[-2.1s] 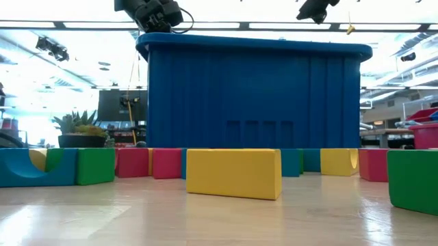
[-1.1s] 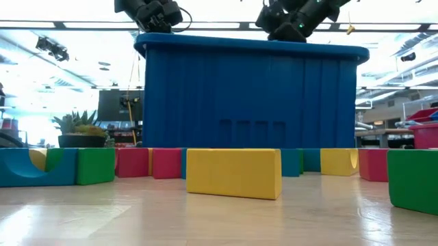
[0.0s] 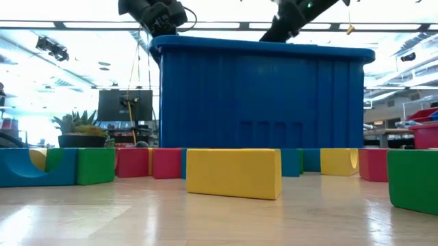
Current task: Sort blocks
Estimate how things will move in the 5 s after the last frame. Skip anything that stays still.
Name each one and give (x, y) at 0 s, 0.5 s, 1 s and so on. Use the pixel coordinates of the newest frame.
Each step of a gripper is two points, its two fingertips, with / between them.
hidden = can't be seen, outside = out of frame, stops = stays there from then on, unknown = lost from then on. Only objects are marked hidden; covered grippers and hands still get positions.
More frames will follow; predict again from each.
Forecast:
large blue plastic bin: (261, 104) (265, 103) (267, 103) (268, 103) (270, 104) (271, 104) (272, 104) (273, 103) (275, 103) (279, 102) (285, 102)
left gripper: (164, 74)/(170, 74) (170, 73)/(175, 73) (172, 74)/(177, 74) (173, 75)/(178, 75) (174, 76)/(180, 76) (175, 76)/(181, 76) (176, 76)/(181, 76) (176, 75)/(182, 75) (178, 74)/(183, 74) (181, 72)/(187, 72) (187, 71)/(192, 71)
right gripper: (252, 53)/(257, 55) (264, 56)/(269, 57) (262, 74)/(268, 76) (262, 60)/(267, 61) (263, 37)/(267, 38) (267, 27)/(270, 29) (275, 39)/(279, 41) (283, 50)/(288, 52) (290, 58)/(295, 60) (295, 60)/(301, 62) (300, 61)/(305, 63)

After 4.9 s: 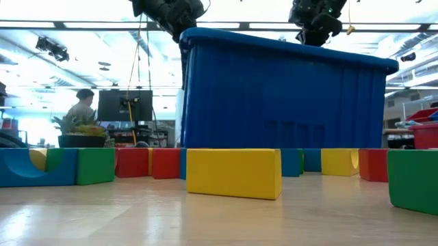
left gripper: (186, 71)/(192, 71) (190, 69)/(196, 69) (193, 68)/(198, 68) (194, 68)/(199, 68) (194, 68)/(200, 68) (194, 71)/(200, 71) (196, 77)/(201, 77) stops
right gripper: (300, 61)/(305, 63) (299, 59)/(305, 61) (301, 60)/(307, 61) (309, 77)/(315, 78) (312, 91)/(319, 92) (299, 94)/(305, 95) (289, 94)/(296, 95) (289, 94)/(296, 95) (287, 79)/(293, 81) (285, 65)/(290, 67) (292, 64)/(297, 66)

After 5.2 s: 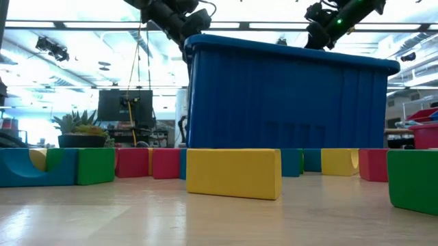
large blue plastic bin: (288, 104) (297, 99) (296, 101) (295, 101) (290, 101) (286, 100) (282, 101) stops
yellow arch block: (339, 162) (340, 162) (341, 162) (342, 162) (348, 163) (351, 163) (352, 163) (355, 163) stops
green block: (295, 161) (297, 161) (298, 162) (299, 162) (303, 163) (306, 163) stops
blue block: (313, 160) (313, 160) (314, 160) (315, 161) (320, 161) (323, 161) (324, 161) stops
left gripper: (194, 77)/(199, 77) (194, 75)/(200, 75) (192, 78)/(197, 78) (190, 79)/(196, 79) (189, 72)/(201, 72) (193, 59)/(211, 59) (183, 77)/(205, 77) (190, 77)/(211, 77) (200, 71)/(218, 71) (217, 51)/(229, 51) (216, 22)/(220, 21)
right gripper: (295, 64)/(300, 66) (303, 71)/(309, 73) (308, 73)/(313, 75) (309, 74)/(315, 76) (308, 68)/(315, 70) (308, 57)/(315, 60) (308, 55)/(315, 57) (307, 66)/(318, 68) (301, 66)/(313, 68) (291, 48)/(299, 50) (290, 18)/(294, 20)

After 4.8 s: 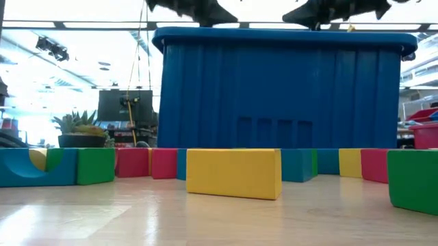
large blue plastic bin: (281, 100) (281, 100) (280, 100) (278, 100) (271, 102) (262, 102) (245, 98) (242, 110) (243, 113) (241, 112) (239, 113)
left gripper: (233, 20)/(238, 20) (190, 24)/(194, 23) (171, 55)/(191, 53) (172, 83)/(197, 80) (174, 99)/(200, 98) (178, 93)/(195, 91) (185, 63)/(194, 62) (177, 74)/(186, 72) (169, 103)/(182, 102) (164, 104)/(182, 103) (185, 47)/(196, 41)
right gripper: (281, 18)/(285, 21) (302, 18)/(307, 19) (318, 54)/(335, 56) (323, 78)/(344, 81) (319, 93)/(342, 96) (317, 88)/(333, 90) (302, 66)/(312, 68) (294, 72)/(303, 74) (296, 94)/(308, 96) (287, 96)/(303, 98) (286, 39)/(295, 47)

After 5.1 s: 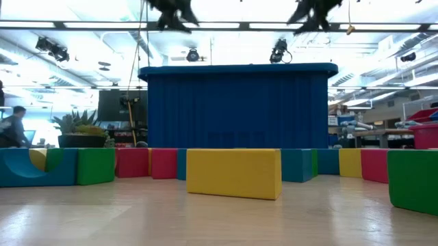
left gripper: (191, 33)/(199, 26) (195, 9)/(199, 7) (196, 7)/(200, 4) outside outside outside outside outside outside outside (209, 1)/(213, 0)
right gripper: (286, 25)/(294, 35) (331, 10)/(346, 15) (363, 62)/(380, 56) (383, 130)/(397, 124) (363, 140)/(374, 137) (331, 77)/(343, 73) (299, 14)/(311, 8) (291, 39)/(303, 36) (282, 63)/(295, 64) (281, 78)/(294, 82) (308, 55)/(323, 64)

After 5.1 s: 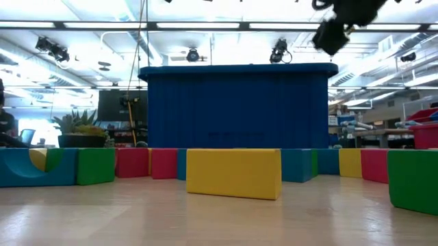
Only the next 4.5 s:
green arch block: hidden hidden hidden hidden (284, 42) (272, 22) hidden hidden hidden hidden
left gripper: (209, 1)/(213, 0) (208, 1)/(213, 0) (207, 1)/(212, 0) (207, 1)/(212, 0) outside outside outside outside outside (139, 89)/(147, 81)
right gripper: (315, 49)/(331, 59) (321, 135)/(338, 131) (319, 166)/(339, 167) (312, 123)/(324, 126) (286, 50)/(296, 55) (264, 52)/(274, 58) (262, 50)/(273, 57) (289, 11)/(299, 21) (308, 15)/(318, 24) (295, 39)/(301, 43)

